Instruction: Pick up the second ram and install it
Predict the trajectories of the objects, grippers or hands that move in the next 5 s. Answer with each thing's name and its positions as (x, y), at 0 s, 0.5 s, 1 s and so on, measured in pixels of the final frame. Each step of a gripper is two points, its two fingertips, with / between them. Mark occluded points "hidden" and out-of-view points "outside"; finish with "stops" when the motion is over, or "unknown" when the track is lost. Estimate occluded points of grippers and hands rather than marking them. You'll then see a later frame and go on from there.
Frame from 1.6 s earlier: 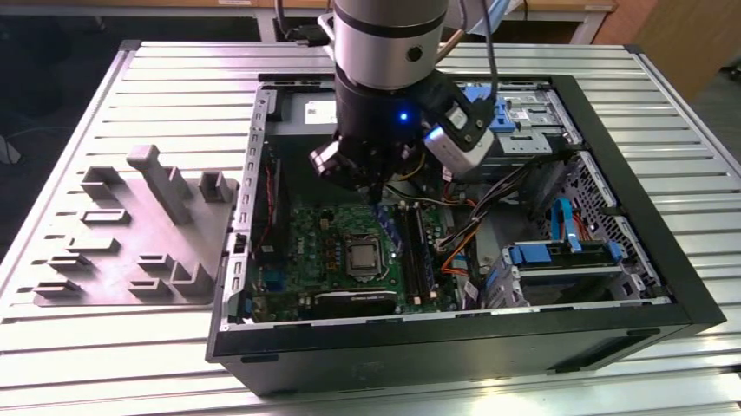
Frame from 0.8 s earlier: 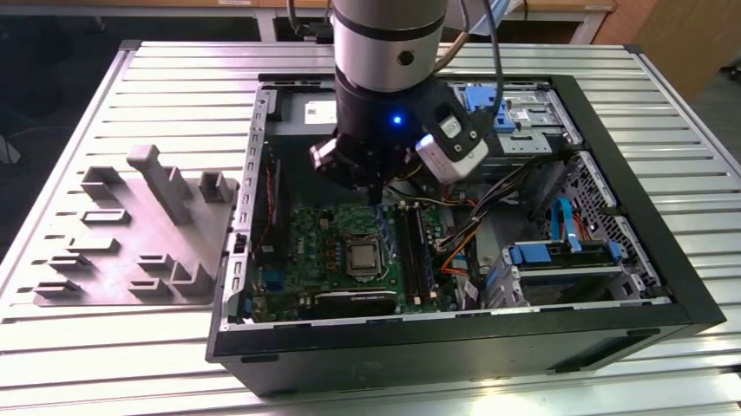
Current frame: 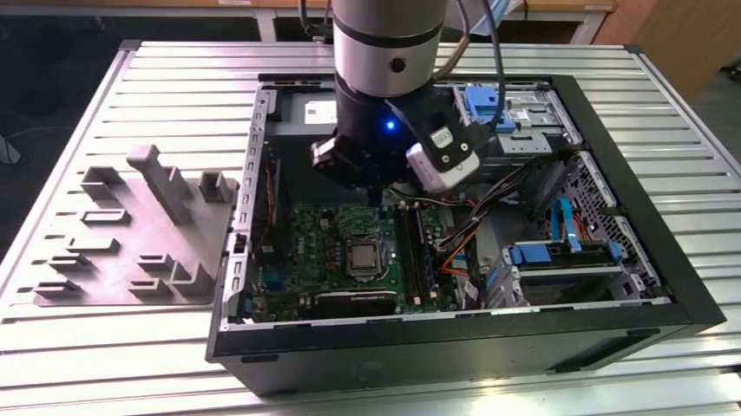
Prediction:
RAM stick: (379, 230) (377, 231) (378, 231) (383, 232) (388, 233) (395, 234) (406, 235) stops
gripper: (370, 203)/(368, 203) (370, 204)/(369, 204) (370, 204)/(369, 204) (372, 205)/(371, 205) (378, 206)/(377, 206) (387, 208)/(386, 208) (398, 210)/(397, 210) (401, 214)/(400, 214) (401, 215)/(400, 215) (400, 217)/(399, 217) (400, 221)/(399, 221)

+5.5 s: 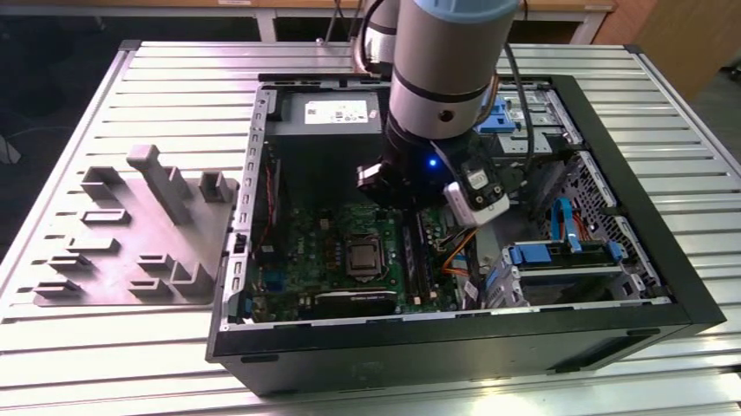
gripper: (403, 222)/(402, 222) (403, 225)/(402, 225) (402, 229)/(401, 229) (404, 231)/(403, 231) (408, 232)/(407, 232) stops

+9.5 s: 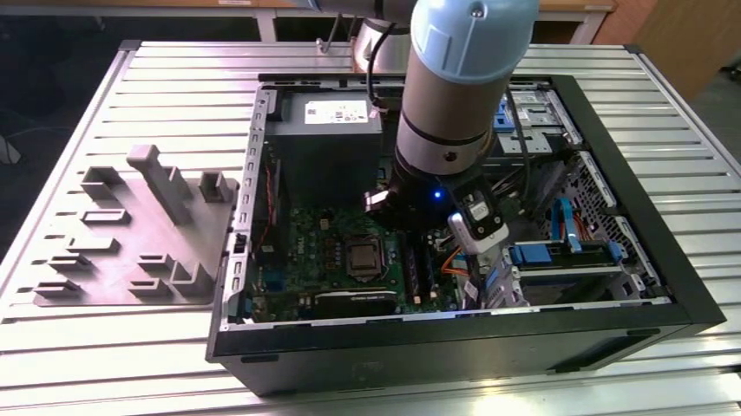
gripper: (409, 241)/(403, 241) (411, 237)/(404, 237) (411, 237)/(404, 237) (409, 236)/(406, 237) (408, 236)/(407, 236) (408, 236)/(407, 236) (408, 236)/(407, 236) (407, 235)/(407, 235) (407, 230)/(407, 230) (406, 225)/(406, 225) (405, 221)/(405, 221)

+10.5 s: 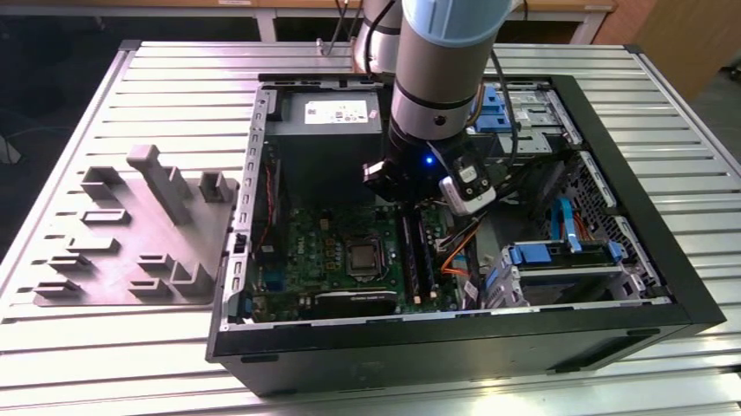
gripper: (402, 214)/(402, 214) (402, 214)/(402, 214) (403, 209)/(403, 209) (403, 207)/(403, 207) (404, 211)/(404, 211) (405, 220)/(405, 220) (407, 229)/(407, 229) (409, 239)/(408, 239) (410, 249)/(410, 249) (411, 256)/(411, 256) (412, 259)/(412, 259)

